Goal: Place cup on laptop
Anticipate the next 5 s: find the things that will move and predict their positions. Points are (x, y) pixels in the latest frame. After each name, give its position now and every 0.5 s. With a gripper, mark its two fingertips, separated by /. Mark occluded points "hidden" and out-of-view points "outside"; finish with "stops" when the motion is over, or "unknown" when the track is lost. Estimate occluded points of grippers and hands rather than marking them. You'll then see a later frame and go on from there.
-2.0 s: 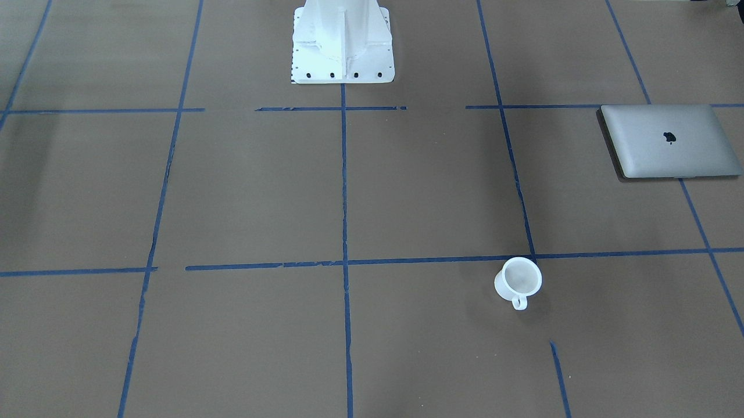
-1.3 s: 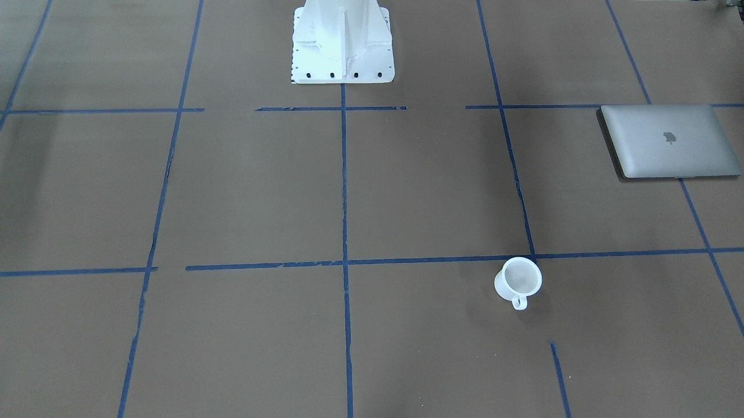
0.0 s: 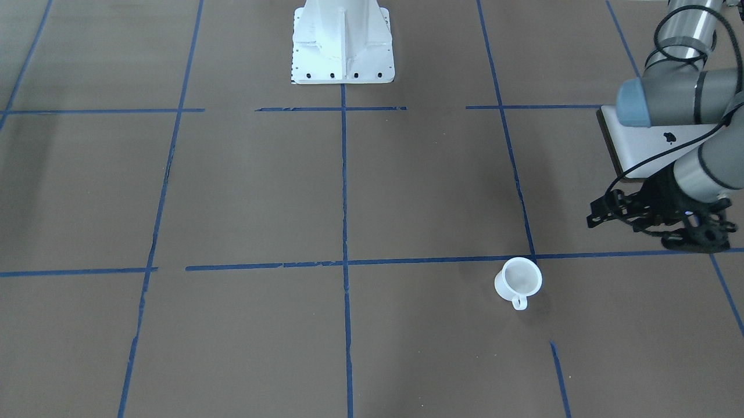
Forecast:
white cup: (518, 281) (518, 281) (518, 281) (518, 281) (528, 274) (568, 246) (607, 212) (646, 164) (677, 128) stops
black robot gripper: (589, 222)/(630, 222) (556, 254)/(596, 253) (523, 286)/(563, 285) (503, 307)/(535, 306) (521, 299)/(534, 299) (562, 273)/(574, 273) (602, 238)/(613, 239) (641, 189)/(651, 189) (672, 150)/(680, 151) stops

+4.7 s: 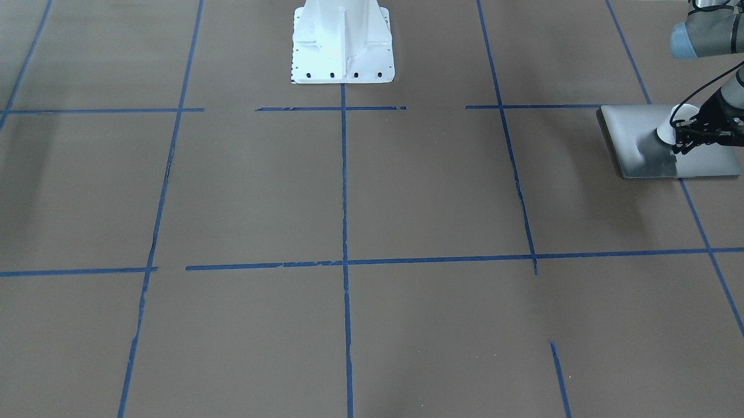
black robot gripper: (674, 149)/(682, 150) (673, 150)/(682, 151) (672, 151)/(682, 152) (667, 147)/(698, 149) outside outside outside outside outside outside outside

